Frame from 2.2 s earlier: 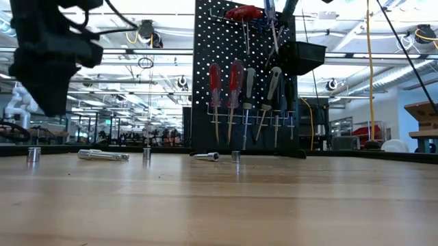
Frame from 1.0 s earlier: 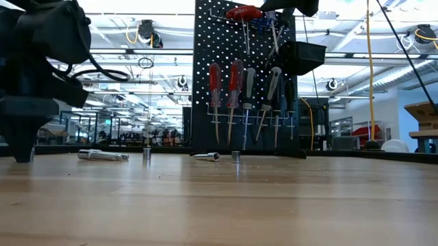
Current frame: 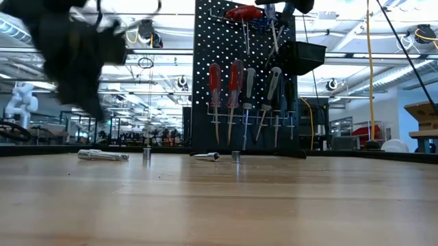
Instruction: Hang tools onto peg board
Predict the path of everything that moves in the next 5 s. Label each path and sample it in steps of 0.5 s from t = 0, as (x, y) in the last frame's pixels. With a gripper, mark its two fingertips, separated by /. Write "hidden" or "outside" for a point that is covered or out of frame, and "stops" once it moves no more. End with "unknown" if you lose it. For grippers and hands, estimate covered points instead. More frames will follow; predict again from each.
robot's left gripper: (102, 125)/(102, 122) outside outside outside outside outside (157, 30)/(159, 8) (142, 63)/(147, 48) (142, 64)/(148, 49) stops
robot's right gripper: outside/(257, 2) outside outside outside outside outside outside outside (298, 25)/(300, 26) (296, 37)/(301, 40) (293, 34)/(301, 38)

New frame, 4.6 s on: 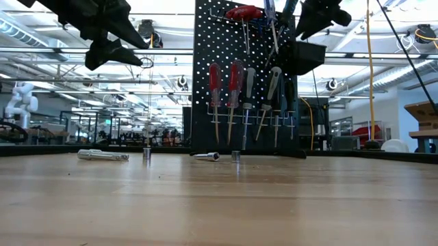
short chrome socket: (146, 153) (146, 153) (146, 153) (146, 153) (146, 153) (149, 153) (172, 100) hidden hidden hidden hidden
robot's left gripper: (142, 64)/(147, 49) (137, 71)/(142, 58) (136, 108)/(139, 105) (142, 134)/(145, 135) (146, 151)/(149, 152) (149, 162)/(151, 163) (170, 131)/(171, 129) (201, 27)/(200, 21) outside outside outside
robot's right gripper: (296, 37)/(301, 40) (292, 30)/(299, 35) outside outside outside/(278, 2) outside/(278, 3) outside outside/(248, 5) outside outside outside

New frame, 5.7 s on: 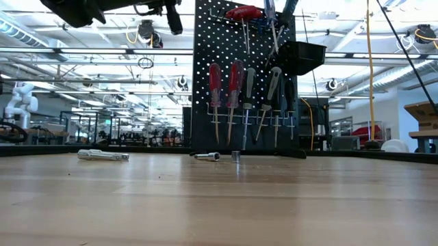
robot's left gripper: outside outside outside (215, 10)/outside (199, 28)/(203, 8) (200, 18)/outside (198, 19)/outside (196, 23)/(199, 2) (186, 52)/(184, 41) (215, 104)/(214, 103) (234, 133)/(238, 133)
robot's right gripper: outside outside outside outside outside (297, 28)/(299, 30) (298, 35)/(302, 37) (294, 32)/(306, 38) (291, 11)/(299, 23) outside/(308, 5) outside/(306, 11)

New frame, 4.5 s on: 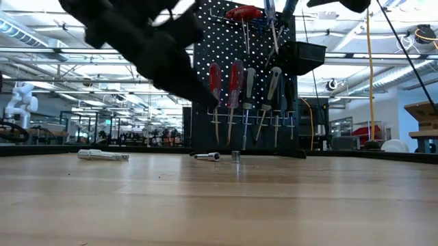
robot's left gripper: (215, 104)/(214, 103) (234, 133)/(238, 133) (240, 158)/(246, 161) (240, 162)/(243, 163) (249, 47)/(250, 44) outside outside outside outside outside (209, 26)/(212, 4)
robot's right gripper: outside/(308, 5) outside/(306, 11) outside/(307, 10) outside/(306, 10) outside outside outside outside outside outside outside

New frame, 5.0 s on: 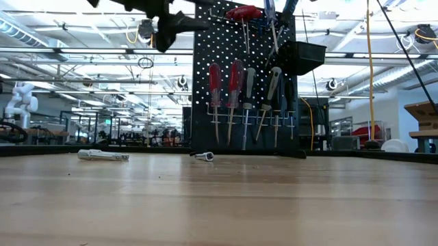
chrome socket extension bar: (99, 155) (99, 155) (99, 155) (99, 155) (99, 155) (99, 155) (99, 155) (99, 155) (99, 156) (99, 158) (131, 161)
chrome socket extension bar: (109, 154) (109, 154) (109, 154) (109, 154) (109, 154) (109, 154) (108, 154) (108, 154) (109, 153) (132, 120) hidden
robot's left gripper: (209, 26)/(212, 4) (199, 36)/(204, 17) (196, 29)/(200, 7) (168, 67)/(169, 54) (140, 101)/(139, 97) (122, 128)/(124, 128) (111, 139)/(108, 141) (98, 156)/(94, 159) (92, 164)/(90, 164) (132, 124)/(132, 123) outside
robot's right gripper: outside (298, 25)/(300, 26) (295, 31)/(305, 34) (289, 12)/(296, 21) outside outside outside/(247, 9) outside/(246, 6) outside/(244, 3) outside/(244, 3) outside

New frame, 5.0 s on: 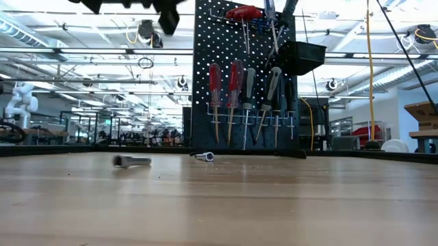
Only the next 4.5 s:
chrome socket extension bar: (131, 161) (169, 161) (207, 160) (238, 160) (242, 159) stops
chrome socket extension bar: hidden hidden hidden hidden (304, 5) (302, 30) hidden hidden hidden hidden
robot's left gripper: outside outside outside (212, 3)/outside (199, 34)/(197, 10) (202, 28)/(201, 4) (201, 26)/outside (194, 40)/(192, 17) (177, 94)/(170, 86) (70, 130)/(83, 124)
robot's right gripper: outside outside outside outside outside (293, 25)/(294, 26) (287, 35)/(298, 40) (295, 11)/(305, 21) outside outside/(282, 7)

